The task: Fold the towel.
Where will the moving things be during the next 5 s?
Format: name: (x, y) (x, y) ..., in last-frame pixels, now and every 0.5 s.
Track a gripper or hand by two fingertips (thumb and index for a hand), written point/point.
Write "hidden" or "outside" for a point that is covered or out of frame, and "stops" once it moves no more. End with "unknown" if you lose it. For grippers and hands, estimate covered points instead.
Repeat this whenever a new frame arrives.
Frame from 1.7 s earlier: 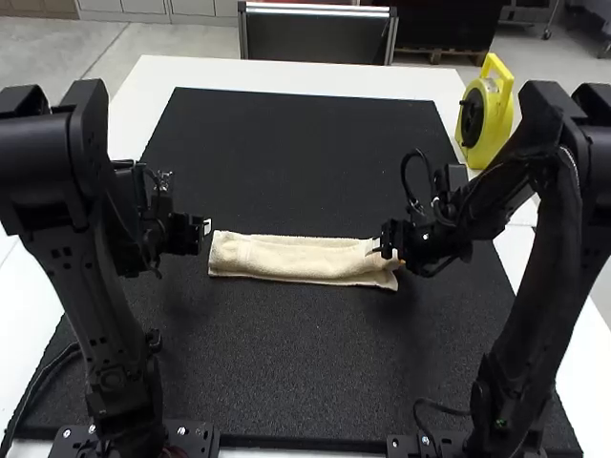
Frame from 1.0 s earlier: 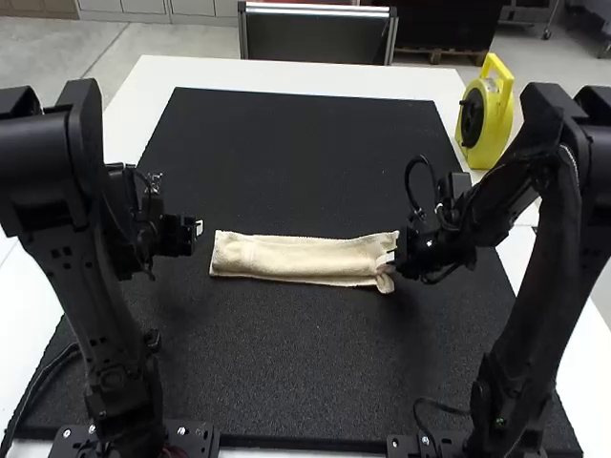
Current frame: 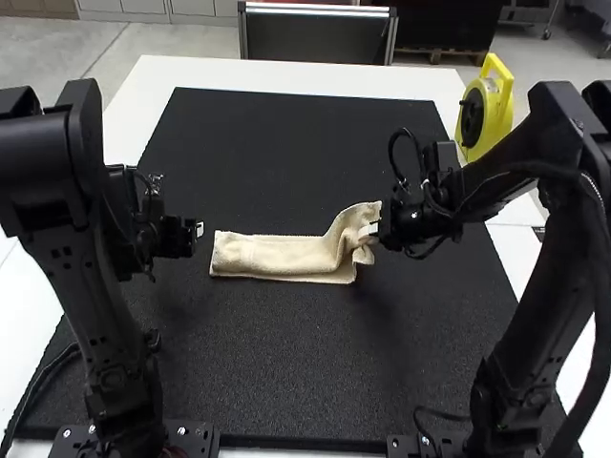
cream towel: (297, 251) (288, 250) (278, 249) (270, 248) (263, 247) (257, 247) (253, 247) (251, 248) (250, 247) (249, 246) (246, 244)
human hand: outside outside outside outside outside outside outside (440, 15)/(432, 22) (492, 34)/(482, 44) (551, 88)/(537, 100) outside
robot's left gripper: (168, 223)/(202, 222) (168, 228)/(203, 226) (158, 229)/(193, 226) (151, 230)/(187, 225) (147, 231)/(182, 225) (144, 232)/(179, 225) (135, 234)/(171, 226) stops
robot's right gripper: (364, 228)/(364, 228) (332, 219)/(332, 219) (305, 224)/(305, 224) (282, 224)/(282, 224) (264, 223)/(264, 223) (248, 220)/(248, 220) (235, 225)/(235, 225) (228, 223)/(236, 224) (220, 219)/(240, 222) (217, 213)/(237, 217) (201, 208)/(221, 211)

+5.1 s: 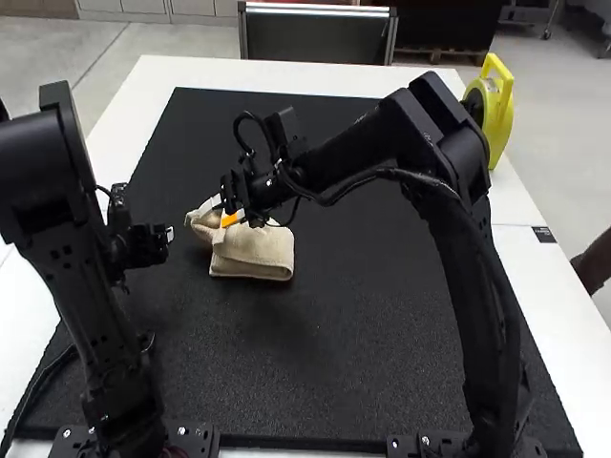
robot's right gripper: (201, 209)/(220, 212) (199, 191)/(219, 195) (218, 183)/(230, 187) (237, 207)/(237, 207) (247, 218)/(247, 218) (250, 243)/(250, 243) (252, 255)/(252, 255) (249, 247)/(249, 247) (235, 222)/(235, 222) (224, 230)/(224, 230) (209, 235)/(209, 235)

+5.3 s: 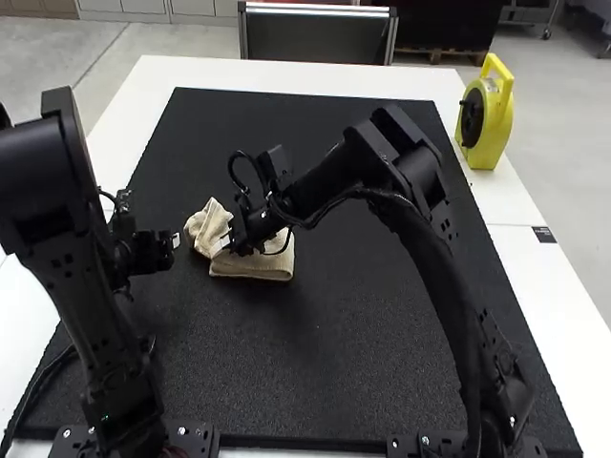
robot's left gripper: (142, 240)/(178, 232) (141, 233)/(176, 225) (141, 233)/(176, 224) (141, 233)/(176, 224) (141, 233)/(176, 224) (141, 232)/(177, 224) (141, 233)/(176, 224) (141, 233)/(176, 223) (138, 222)/(173, 213) (130, 203)/(167, 192) (145, 178)/(185, 172)
robot's right gripper: (211, 247)/(211, 247) (215, 252)/(215, 252) (208, 221)/(208, 221) (198, 199)/(198, 199) (202, 227)/(202, 227) (205, 240)/(205, 240) (205, 235)/(205, 235) (198, 180)/(198, 180) (236, 117)/(236, 117) (261, 70)/(271, 78) (299, 52)/(320, 65)

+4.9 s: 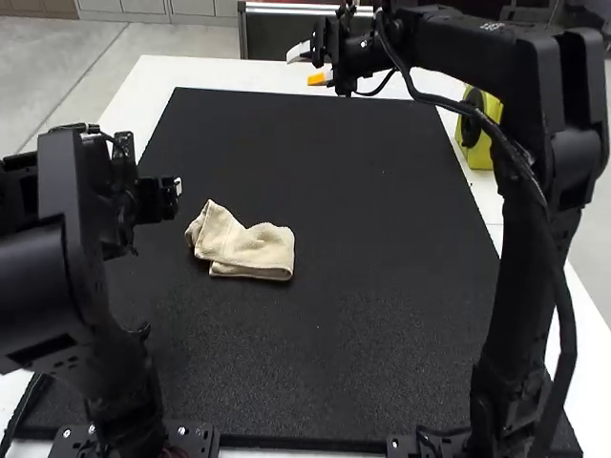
robot's left gripper: (140, 185)/(179, 177) (150, 152)/(193, 149) (140, 152)/(186, 149) (133, 158)/(181, 155) (122, 161)/(174, 159) (106, 148)/(164, 147) (124, 163)/(178, 166) (138, 193)/(188, 196) stops
robot's right gripper: (289, 53)/(310, 67) (349, 61)/(372, 73) (404, 112)/(429, 125) (419, 142)/(446, 152) (441, 138)/(475, 143) (447, 133)/(486, 133) (478, 146)/(526, 147) (487, 161)/(539, 156) (481, 162)/(535, 151) (465, 204)/(513, 210) (457, 215)/(504, 218)

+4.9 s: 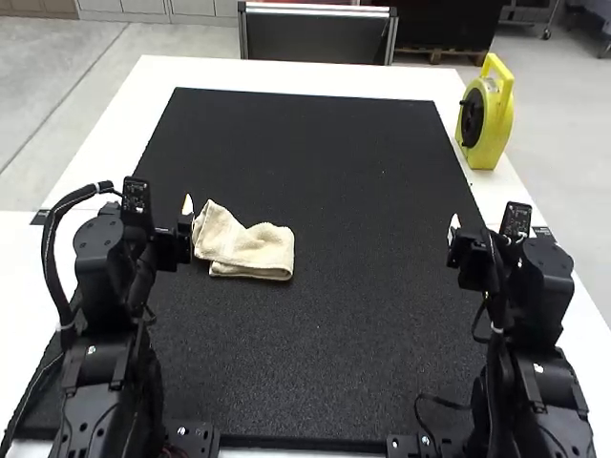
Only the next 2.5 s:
robot's left gripper: (138, 194)/(188, 197) (138, 194)/(188, 197) (140, 193)/(189, 197) (152, 192)/(200, 199) (152, 192)/(200, 199) unknown

